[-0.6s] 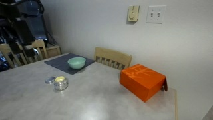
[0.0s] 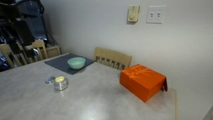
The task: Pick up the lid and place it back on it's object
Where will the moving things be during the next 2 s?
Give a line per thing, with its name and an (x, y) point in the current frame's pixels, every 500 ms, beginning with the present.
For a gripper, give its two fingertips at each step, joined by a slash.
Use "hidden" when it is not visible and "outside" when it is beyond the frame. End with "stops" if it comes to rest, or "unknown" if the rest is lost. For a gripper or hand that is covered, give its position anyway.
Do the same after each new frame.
gripper: (32, 55)/(19, 53) (32, 55)/(19, 53) (33, 56)/(20, 54) (44, 67)/(32, 66) (48, 76)/(36, 75)

